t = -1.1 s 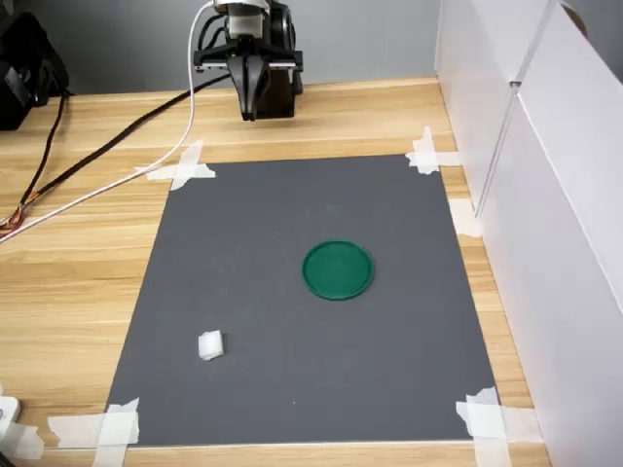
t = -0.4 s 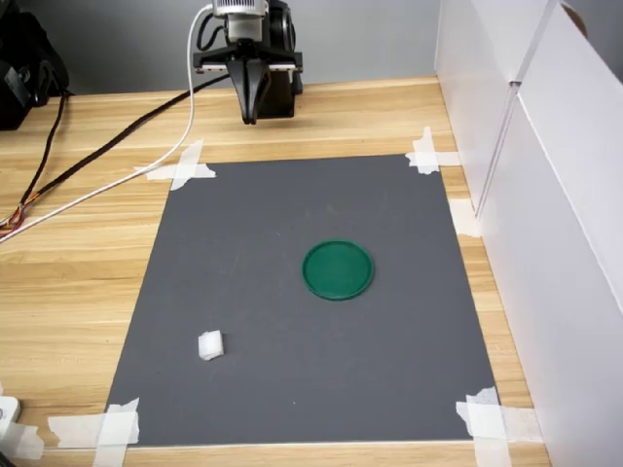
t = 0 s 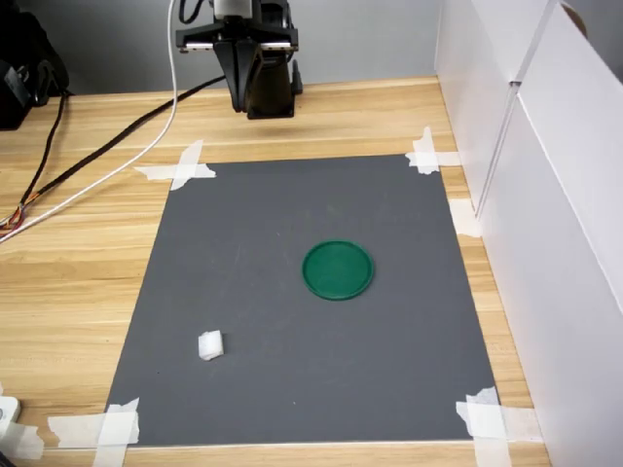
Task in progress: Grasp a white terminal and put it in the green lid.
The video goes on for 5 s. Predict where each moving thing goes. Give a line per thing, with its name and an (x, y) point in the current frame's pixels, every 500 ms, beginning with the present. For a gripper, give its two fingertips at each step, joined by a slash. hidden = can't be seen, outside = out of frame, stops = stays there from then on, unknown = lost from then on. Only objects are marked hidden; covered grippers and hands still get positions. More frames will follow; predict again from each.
gripper: (241, 111)/(241, 111) (232, 147)/(232, 147) (212, 186)/(212, 186) (183, 215)/(174, 220) (196, 226)/(125, 250) (212, 241)/(142, 269) (226, 280)/(161, 309) (228, 308)/(163, 338) (239, 316)/(180, 346) (241, 326)/(183, 356) (231, 333)/(197, 352)

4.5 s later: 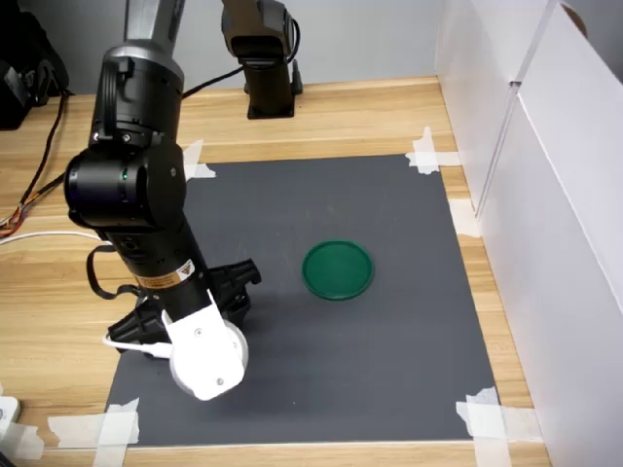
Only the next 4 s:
white terminal block: hidden hidden hidden (288, 267) (310, 260) (328, 256) (329, 263) stops
gripper: (241, 326)/(183, 356) (231, 333)/(197, 352) (223, 330)/(198, 344) (295, 260)/(271, 278) (330, 232)/(317, 248) (333, 248)/(321, 265) (342, 248)/(317, 277) (348, 221)/(333, 229) (294, 75)/(293, 75)

